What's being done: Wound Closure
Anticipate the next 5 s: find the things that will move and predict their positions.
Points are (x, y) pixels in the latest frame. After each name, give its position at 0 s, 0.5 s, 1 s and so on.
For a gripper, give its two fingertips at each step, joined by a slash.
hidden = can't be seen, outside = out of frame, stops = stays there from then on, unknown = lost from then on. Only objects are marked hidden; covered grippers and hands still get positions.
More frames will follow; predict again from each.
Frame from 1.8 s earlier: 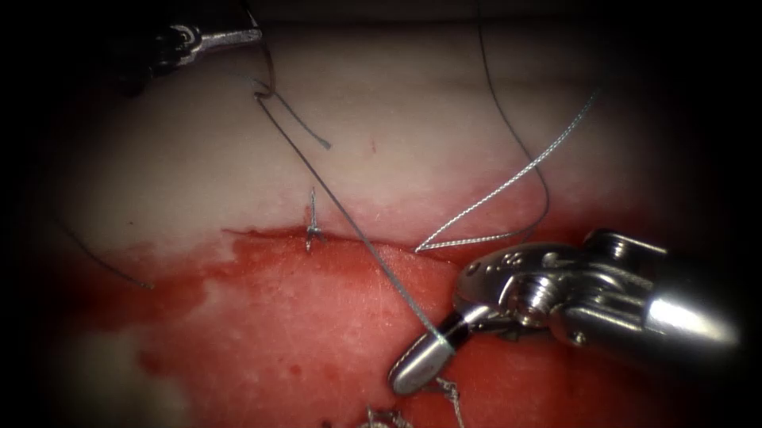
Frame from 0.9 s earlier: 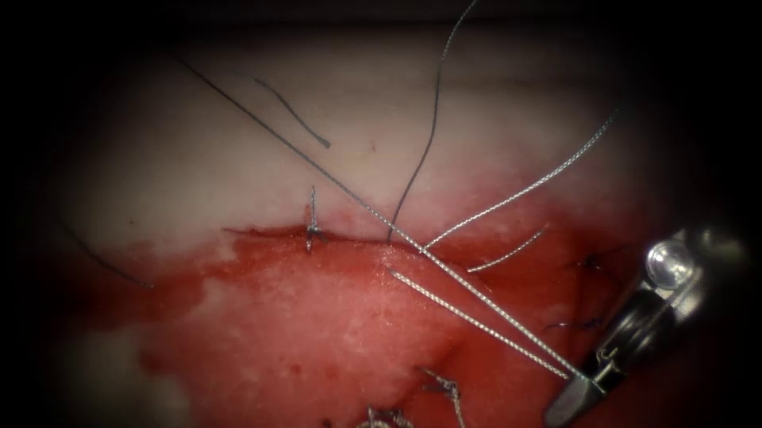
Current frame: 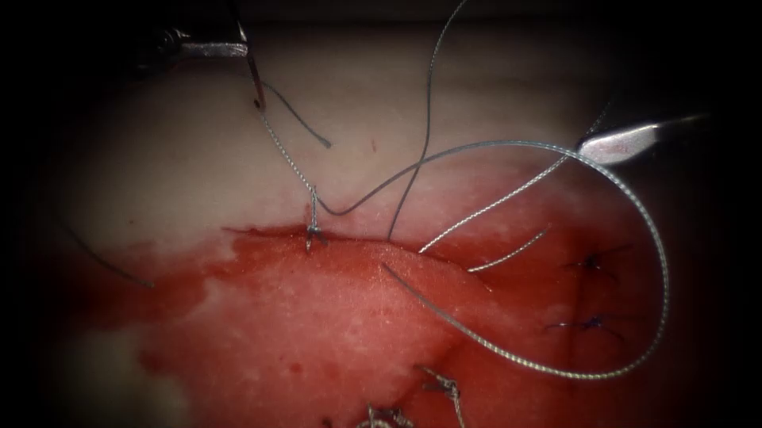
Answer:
braided suture thread: (488, 214) (486, 212) (483, 214) (424, 196) (478, 222) (488, 202) (467, 215) (458, 216) (441, 225) (429, 232) (429, 232)
curved suture needle: (248, 53) (226, 44) (233, 52) (236, 59) (232, 58) (217, 48) (197, 35) (189, 33) (180, 61) (170, 77) (168, 77)
left gripper: (246, 48)/(246, 53) (218, 17)/(218, 24) (226, 29)/(226, 34) (229, 34)/(229, 40) (223, 29)/(223, 35) (202, 14)/(202, 20) (185, 6)/(185, 12) (175, 4)/(175, 10) (159, 23)/(161, 28) (146, 37)/(149, 41) (143, 39)/(146, 42)
right gripper: (582, 151)/(585, 156) (469, 243)/(468, 237) (394, 265)/(418, 288) (356, 251)/(382, 277) (430, 282)/(438, 286) (618, 209)/(618, 204) outside outside (495, 269)/(513, 197) (529, 245)/(525, 167) (504, 250)/(492, 172)

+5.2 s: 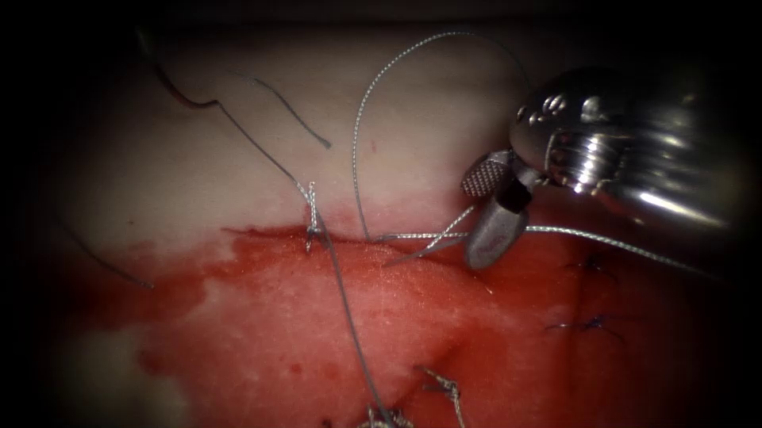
braided suture thread: (429, 232) (426, 228) (429, 220) (426, 230) (424, 239) (423, 250) (426, 262) stops
right gripper: (473, 264)/(464, 189) (362, 285)/(363, 232) (387, 277)/(387, 256) outside outside outside outside outside outside (429, 289)/(424, 266) (410, 291)/(410, 276)

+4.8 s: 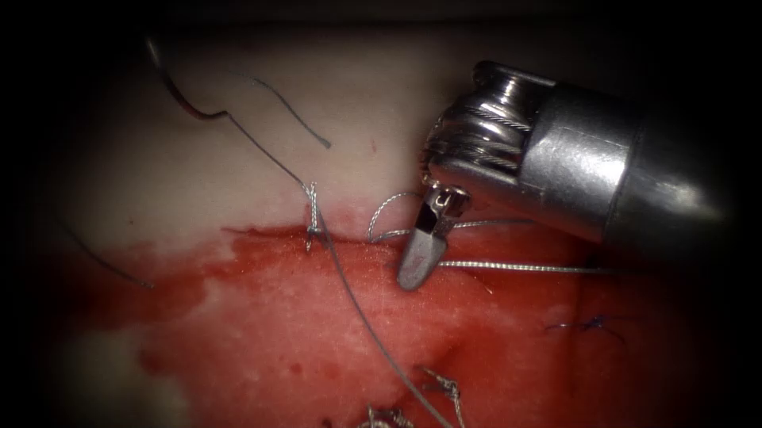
braided suture thread: (426, 264) (426, 264) (441, 271) (457, 279) (464, 283) (459, 282) (462, 269) (517, 262) (533, 265) stops
curved suture needle: (176, 88) (176, 89) (178, 91) (179, 92) (179, 92) (179, 92) (175, 113) hidden hidden hidden hidden
left gripper: (152, 50)/(156, 52) (152, 51)/(156, 53) (154, 53)/(158, 55) (155, 53)/(158, 56) (155, 53)/(158, 56) (155, 53)/(158, 56) (160, 112)/(165, 109) outside (211, 216)/(267, 143) (363, 298)/(392, 259) (552, 399)/(549, 404)
right gripper: (406, 285)/(406, 269) (417, 298)/(416, 288) (538, 296)/(535, 287) (619, 301)/(615, 292) outside outside outside (537, 166)/(550, 139) (579, 155)/(584, 131) (588, 151)/(591, 130) (586, 150)/(589, 131)

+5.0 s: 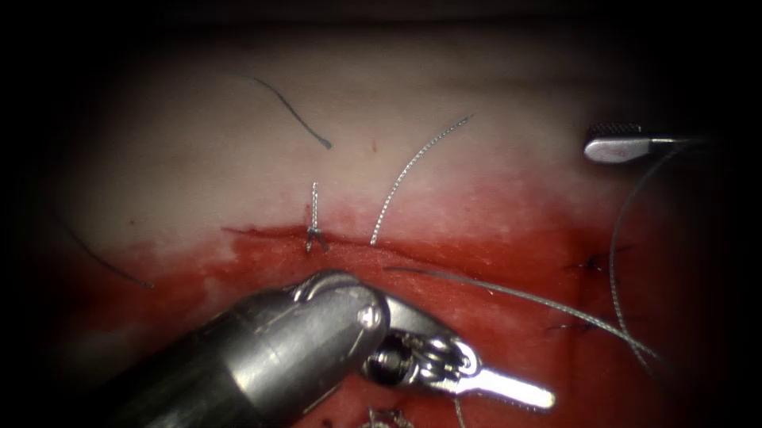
braided suture thread: (536, 266) (536, 266) (542, 262) (542, 259) (542, 255) (538, 250) (487, 220) (443, 185) (431, 162) stops
left gripper: (552, 399)/(549, 404) (567, 379)/(579, 396) (613, 322)/(627, 339) (630, 319)/(643, 329) (602, 289)/(609, 298) (570, 262)/(573, 270) (412, 135)/(414, 143) (285, 34)/(287, 42) outside outside outside
right gripper: (586, 150)/(589, 131) (582, 151)/(586, 131) (576, 153)/(580, 134) (574, 153)/(577, 134) (568, 156)/(572, 136) (562, 158)/(568, 138) (586, 180)/(590, 164) (605, 197)/(608, 185) (646, 313)/(643, 294) (609, 327)/(584, 278) (548, 336)/(526, 280)

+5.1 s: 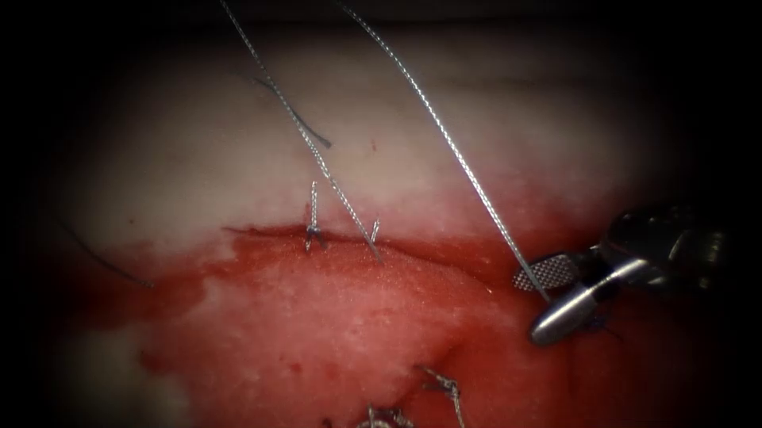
braided suture thread: (429, 160) (471, 151) (478, 156) (475, 168) (471, 175) (467, 178) (465, 178) (447, 195) (406, 241) (361, 288) (356, 281)
left gripper: outside (223, 95)/(299, 70) (182, 137)/(283, 72) (321, 153)/(382, 89) (428, 71)/(433, 62) (421, 14)/(421, 38) (425, 1)/(431, 16) (428, 22)/(431, 32) (354, 145)/(356, 148) (238, 294)/(242, 289) (226, 266)/(232, 261)
right gripper: (535, 338)/(516, 282) (557, 241)/(553, 224) (553, 261)/(552, 253) (539, 321)/(537, 313) (528, 352)/(526, 344) (520, 367)/(516, 358) (514, 371)/(511, 362) (512, 372)/(508, 363) (520, 311)/(516, 296) (494, 225)/(489, 203) (394, 241)/(390, 226)

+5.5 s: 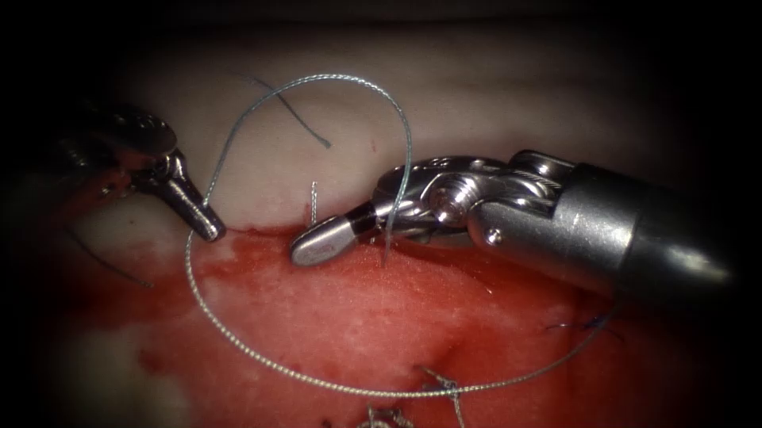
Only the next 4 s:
braided suture thread: (351, 273) (336, 293) (329, 299) (327, 300) (327, 300) (327, 300) (328, 304) (331, 311) (331, 316)
left gripper: (214, 238)/(221, 232) (162, 311)/(169, 304) (144, 330)/(151, 323) (144, 331)/(151, 325) (146, 331)/(153, 325) (147, 333)/(154, 325) (149, 334)/(156, 327) stops
right gripper: (293, 257)/(292, 250) (320, 181)/(345, 160) (372, 221)/(390, 200) (380, 238)/(392, 221) (370, 238)/(382, 222) (360, 235)/(366, 227) (361, 224)/(362, 219) (369, 202)/(370, 197) (379, 182)/(380, 177)

